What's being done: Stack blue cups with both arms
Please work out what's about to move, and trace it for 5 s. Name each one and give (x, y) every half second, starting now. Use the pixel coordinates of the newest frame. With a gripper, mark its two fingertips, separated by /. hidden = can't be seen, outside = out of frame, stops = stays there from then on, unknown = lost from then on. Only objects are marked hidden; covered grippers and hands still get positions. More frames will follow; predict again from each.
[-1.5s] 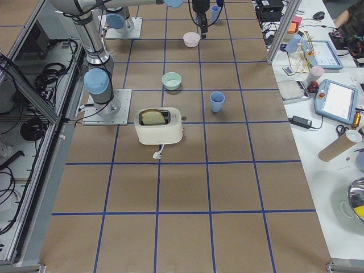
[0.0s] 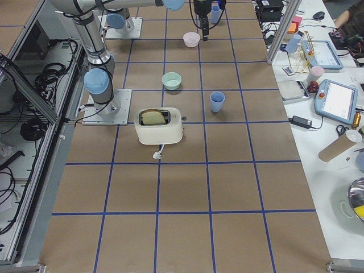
blue cup: (217, 101) (217, 101) (217, 101) (217, 101) (217, 101) (217, 101) (217, 101) (218, 95) (219, 90) (216, 76) (212, 57)
blue cup: (215, 14) (215, 14) (215, 14) (215, 14) (215, 14) (216, 17) (219, 24) hidden hidden hidden hidden
left gripper: (205, 41)/(204, 36) (213, 57)/(212, 52) (220, 72)/(220, 68) (226, 87)/(226, 82) (225, 97)/(225, 92) (223, 106)/(222, 101) (219, 108)/(219, 104) (220, 101)/(220, 98) (221, 94)/(221, 92) (218, 79)/(218, 77) (213, 60)/(213, 57)
right gripper: outside outside outside (218, 15)/(218, 12) (217, 14)/(217, 12) (218, 16)/(218, 13) (219, 25)/(219, 22) (215, 38)/(215, 35) (211, 51)/(211, 48) outside outside

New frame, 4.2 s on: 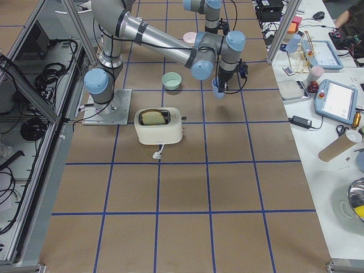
blue cup: (219, 88) (215, 69) (210, 51) (208, 42) (208, 42) (208, 44) (208, 46) (208, 50) stops
left gripper: (221, 92)/(221, 89) (216, 72)/(216, 70) (211, 53)/(211, 50) (208, 43)/(208, 40) (208, 43)/(208, 40) (208, 44)/(208, 42) (208, 46)/(208, 43) (209, 47)/(209, 44) (208, 45)/(207, 41) (206, 42)/(205, 38) (205, 40)/(204, 35)

